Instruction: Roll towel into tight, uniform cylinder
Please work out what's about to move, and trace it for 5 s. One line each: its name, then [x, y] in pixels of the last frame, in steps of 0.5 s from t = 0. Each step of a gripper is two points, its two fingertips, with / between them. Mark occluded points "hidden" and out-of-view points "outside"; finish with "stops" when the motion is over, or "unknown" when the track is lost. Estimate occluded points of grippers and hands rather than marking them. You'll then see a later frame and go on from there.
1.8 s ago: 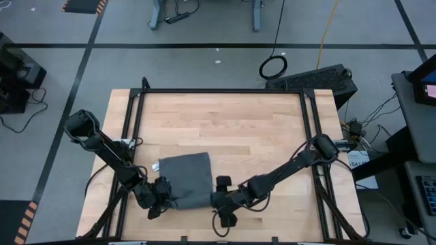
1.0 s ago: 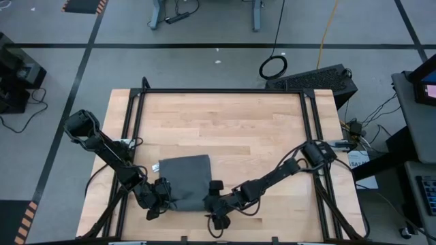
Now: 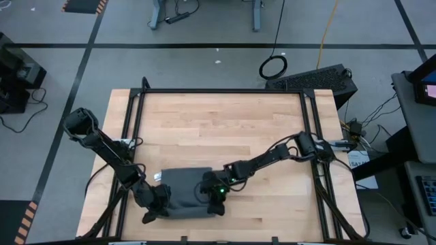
grey towel: [187, 193] [189, 190] [190, 186] [190, 183] [191, 182] [192, 181] [191, 181] [191, 179] [192, 180] [194, 180] [194, 175]
robot's left gripper: [167, 216]/[166, 217] [168, 201]/[168, 208] [162, 201]/[158, 211] [169, 201]/[165, 213] [171, 199]/[171, 201] [171, 200]/[171, 201] [174, 197]/[174, 197] [173, 197]/[173, 197] [173, 197]/[173, 198] [168, 193]/[168, 197] [172, 193]/[169, 200]
robot's right gripper: [209, 214]/[210, 213] [212, 206]/[212, 205] [212, 204]/[212, 204] [211, 201]/[211, 201] [211, 201]/[211, 201] [211, 201]/[212, 196] [209, 212]/[208, 200] [209, 203]/[210, 192] [212, 200]/[212, 193] [214, 199]/[214, 199] [212, 190]/[212, 190]

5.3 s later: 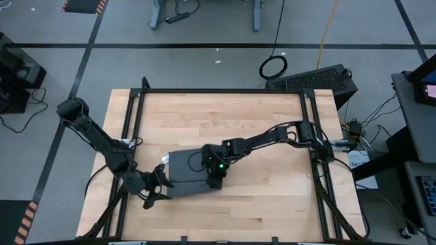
robot's left gripper: [174, 188]/[171, 199] [175, 177]/[174, 192] [176, 178]/[175, 191] [175, 181]/[173, 194] [175, 181]/[175, 188] [173, 189]/[173, 190] [174, 186]/[174, 187] [174, 186]/[174, 187] [173, 186]/[174, 190] [175, 184]/[173, 191] [175, 179]/[174, 188]
robot's right gripper: [211, 187]/[211, 187] [210, 183]/[210, 183] [210, 182]/[210, 182] [210, 182]/[210, 182] [211, 183]/[211, 183] [213, 187]/[214, 183] [214, 198]/[214, 187] [214, 194]/[216, 186] [216, 188]/[216, 188] [217, 185]/[217, 185] [215, 177]/[215, 177]

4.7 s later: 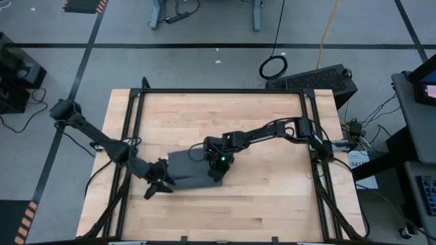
robot's left gripper: [175, 185]/[173, 192] [176, 178]/[175, 186] [176, 176]/[175, 184] [175, 184]/[175, 185] [177, 185]/[177, 186] [174, 184]/[174, 185] [173, 191]/[173, 191] [172, 188]/[172, 189] [173, 180]/[173, 181] stops
robot's right gripper: [216, 181]/[216, 181] [215, 177]/[215, 177] [214, 177]/[215, 177] [214, 178]/[214, 173] [213, 195]/[212, 181] [212, 188]/[212, 177] [214, 189]/[214, 189] [214, 186]/[214, 186] [214, 184]/[214, 182] [211, 186]/[210, 178] [212, 186]/[212, 173]

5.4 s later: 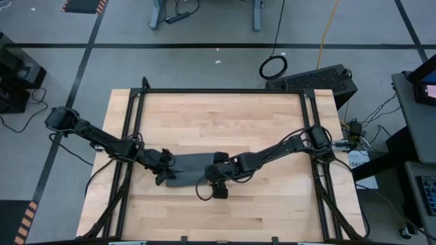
robot's right gripper: [210, 184]/[211, 172] [212, 187]/[213, 175] [212, 182]/[213, 174] [214, 184]/[214, 183] [213, 180]/[213, 180] [214, 178]/[214, 177] [214, 178]/[214, 177] [215, 178]/[216, 174] [213, 187]/[212, 176] stops

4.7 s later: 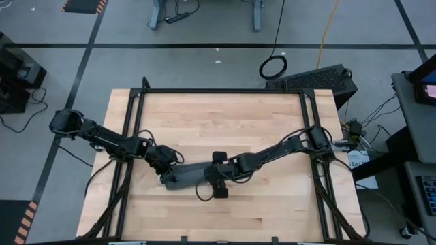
robot's left gripper: [175, 180]/[175, 181] [174, 179]/[176, 181] [176, 173]/[176, 178] [175, 168]/[175, 179] [177, 168]/[177, 178] [178, 172]/[178, 176] [178, 172]/[178, 177] [177, 175]/[177, 180] [177, 173]/[176, 178] [173, 168]/[173, 173] [177, 169]/[177, 174]
robot's right gripper: [210, 183]/[210, 171] [212, 180]/[212, 176] [213, 178]/[213, 178] [212, 170]/[212, 170] [213, 170]/[213, 170] [211, 172]/[213, 168] [200, 176]/[200, 170] [188, 185]/[188, 185] [189, 181]/[189, 181] [197, 172]/[197, 172] [201, 175]/[201, 175]

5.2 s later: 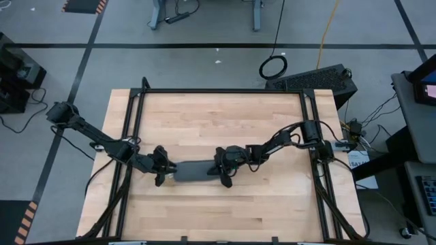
robot's left gripper: [176, 167]/[177, 171] [185, 155]/[185, 161] [183, 160]/[182, 166] [181, 160]/[181, 160] [182, 153]/[182, 153] [181, 152]/[181, 152] [176, 150]/[176, 151] [172, 150]/[172, 150] [170, 150]/[170, 150] [170, 151]/[170, 151] [171, 144]/[171, 144]
robot's right gripper: [207, 173]/[207, 173] [209, 159]/[209, 159] [232, 159]/[232, 159] [261, 161]/[261, 161] [262, 156]/[262, 156] [262, 154]/[262, 154] [267, 153]/[267, 153] [272, 154]/[272, 154] [274, 148]/[274, 148] [273, 145]/[273, 145] [273, 144]/[273, 144]

